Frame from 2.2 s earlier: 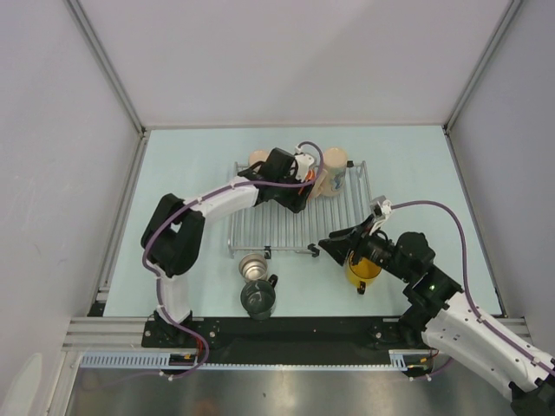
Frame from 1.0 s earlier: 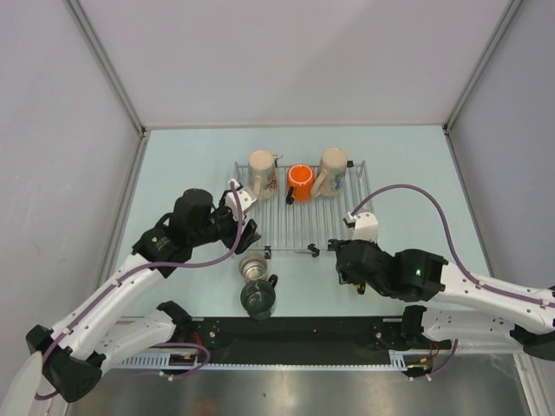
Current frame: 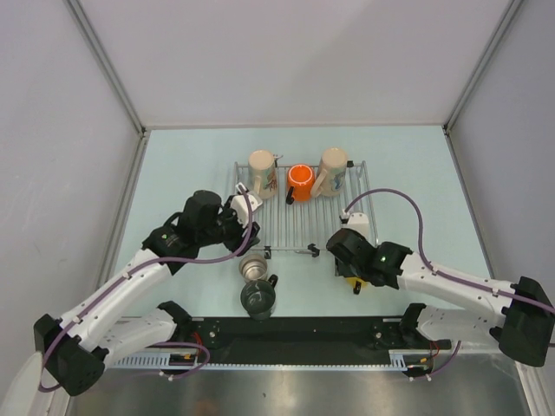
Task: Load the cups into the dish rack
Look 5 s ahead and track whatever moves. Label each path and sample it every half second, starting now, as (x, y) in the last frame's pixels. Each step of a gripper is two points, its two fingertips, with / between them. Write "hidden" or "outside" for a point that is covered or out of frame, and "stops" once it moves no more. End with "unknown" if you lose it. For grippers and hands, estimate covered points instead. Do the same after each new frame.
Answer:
yellow mug: (360, 270) (355, 270) (314, 258) (321, 237) (308, 189) (288, 200) (285, 193) (281, 187) (276, 181) (270, 177) (265, 177)
robot's left gripper: (247, 223)/(259, 240) (246, 224)/(258, 240) (248, 212)/(260, 230) (266, 212)/(274, 230) (270, 223)/(276, 240) (276, 216)/(279, 232) (271, 219)/(272, 239) (270, 217)/(275, 235) (272, 208)/(278, 219) (271, 205)/(275, 210) (267, 204)/(268, 204)
robot's right gripper: (338, 265)/(348, 264) (339, 268)/(341, 268) (306, 261)/(308, 260) (312, 244)/(313, 243) (302, 195)/(303, 194) (284, 201)/(285, 200) (284, 193)/(285, 192) (281, 189)/(281, 188) (274, 185)/(274, 184) (266, 182)/(266, 182) (258, 188)/(258, 188)

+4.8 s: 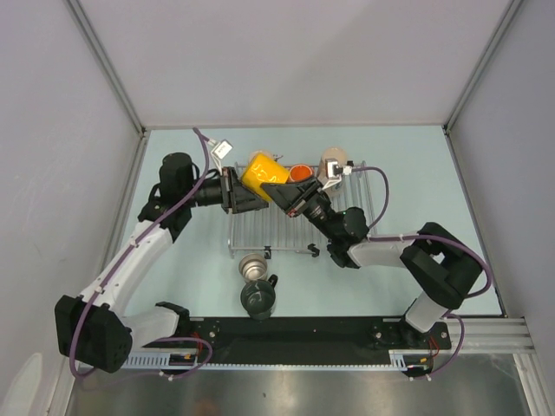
yellow mug: (265, 176) (265, 180) (270, 184) (281, 180) (314, 206) (332, 207) (342, 212) stops
robot's left gripper: (268, 203)/(270, 204) (266, 207)/(267, 207) (261, 209)/(263, 209) (275, 201)/(277, 203) (302, 225)/(304, 227) (317, 222)/(319, 224) (327, 224)/(329, 227) (324, 226)/(330, 235) (318, 219)/(329, 236) (266, 186)/(280, 202) (249, 207)/(262, 223)
robot's right gripper: (260, 186)/(260, 186) (258, 193)/(258, 192) (265, 221)/(265, 216) (290, 238)/(292, 221) (306, 226)/(323, 211) (313, 234)/(331, 216) (311, 240)/(328, 220) (312, 240)/(329, 220) (315, 239)/(331, 219) (284, 251)/(303, 233) (266, 283)/(281, 258)

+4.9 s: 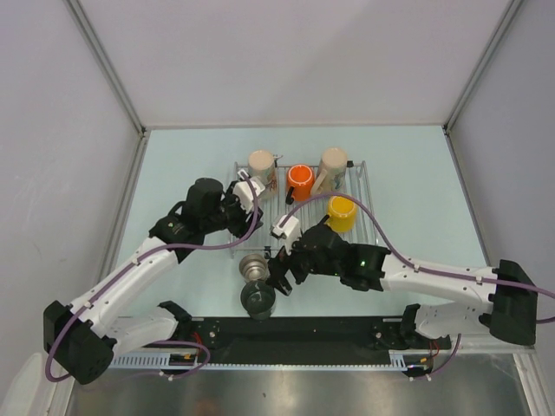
dark grey mug: (258, 298) (258, 298) (259, 298) (260, 299) (262, 305) (265, 313) (269, 313) (275, 294) (274, 297) hidden hidden
robot's left gripper: (250, 207)/(263, 223) (248, 207)/(261, 222) (247, 205)/(259, 221) (247, 206)/(259, 221) (247, 206)/(259, 222) (246, 207)/(259, 223) (246, 207)/(259, 223) (246, 207)/(259, 223) (246, 207)/(259, 223) (242, 204)/(255, 219) (240, 202)/(253, 216)
robot's right gripper: (266, 281)/(282, 257) (262, 301)/(276, 277) (262, 304)/(274, 287) (267, 302)/(285, 279) (271, 302)/(286, 283) (274, 300)/(277, 297) (290, 303)/(290, 303) (288, 284)/(291, 282) (273, 299)/(295, 273) (260, 322)/(278, 293) (265, 318)/(278, 295)

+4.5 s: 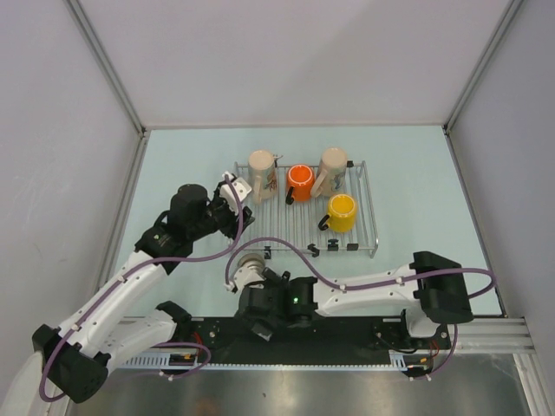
dark grey mug: hidden hidden hidden hidden (280, 231) (278, 202) (266, 204) (256, 205) (249, 203) (252, 194) (250, 193)
robot's left gripper: (241, 203)/(254, 218) (240, 202)/(253, 216) (241, 202)/(254, 217) (235, 199)/(250, 214) (228, 198)/(239, 212) (248, 209)/(255, 238) (256, 204)/(259, 238) (259, 202)/(260, 235) (259, 202)/(260, 235) (260, 199)/(262, 229) (263, 196)/(263, 219)
robot's right gripper: (261, 323)/(278, 294) (266, 316)/(278, 296) (278, 309)/(278, 308) (270, 305)/(270, 305) (280, 242)/(281, 241) (286, 202)/(286, 202) (274, 202)/(274, 202) (255, 207)/(255, 207) (258, 200)/(258, 200) (264, 193)/(263, 193) (259, 190)/(259, 190)

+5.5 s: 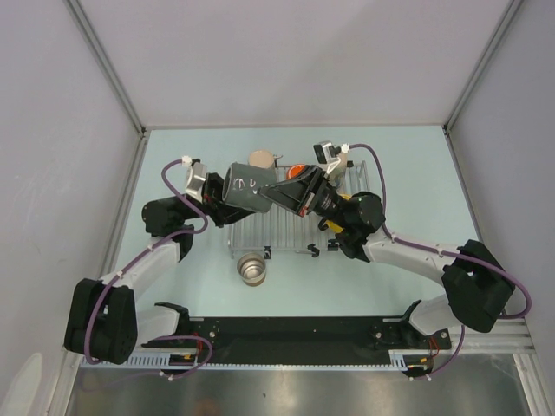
dark grey mug: (249, 188) (250, 189) (249, 190) (248, 193) (252, 195) (256, 193) (270, 195) (288, 204) (297, 209) (304, 211) (307, 212)
robot's left gripper: (262, 200)/(262, 207) (257, 203)/(257, 208) (251, 206)/(251, 211) (249, 213)/(248, 218) (246, 212)/(246, 217) (248, 207)/(248, 212) (259, 203)/(260, 206) (275, 219)/(276, 222) (282, 221)/(283, 224) (291, 220)/(292, 223) (291, 220)/(294, 230)
robot's right gripper: (259, 189)/(259, 189) (264, 192)/(263, 192) (261, 190)/(261, 190) (262, 191)/(256, 192) (281, 190)/(273, 192) (318, 189)/(307, 183) (321, 191)/(320, 184) (325, 197)/(330, 191) (323, 203)/(330, 197) (317, 210)/(325, 204) (317, 210)/(325, 204)

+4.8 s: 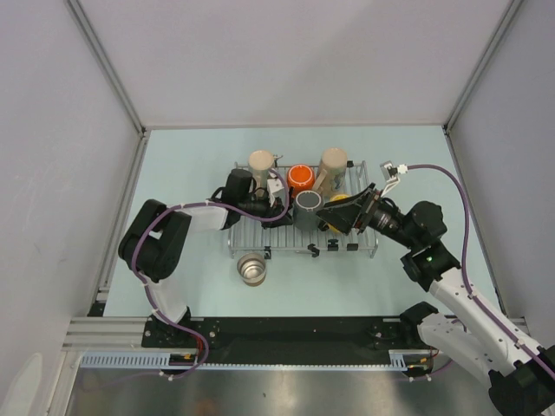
steel cup with brown band: (251, 270) (251, 270) (251, 270) (251, 270) hidden hidden (258, 270) (274, 251) (284, 239) (284, 238) (280, 238)
robot's left gripper: (292, 219)/(293, 223) (286, 219)/(293, 240) (272, 199)/(281, 227) (226, 199)/(244, 220) (215, 201)/(235, 216) (214, 201)/(234, 215) (213, 199)/(233, 214) (238, 202)/(242, 223) (265, 223)/(262, 248) (282, 235)/(276, 264) (289, 242)/(286, 270)
robot's right gripper: (317, 210)/(325, 204) (318, 211)/(326, 205) (291, 233)/(306, 220) (250, 282)/(263, 259) (242, 294)/(253, 273) (245, 282)/(246, 280) (254, 279)/(255, 277) (287, 239)/(287, 238) (291, 239)/(291, 238) (291, 238)/(291, 237) (286, 238)/(286, 237)

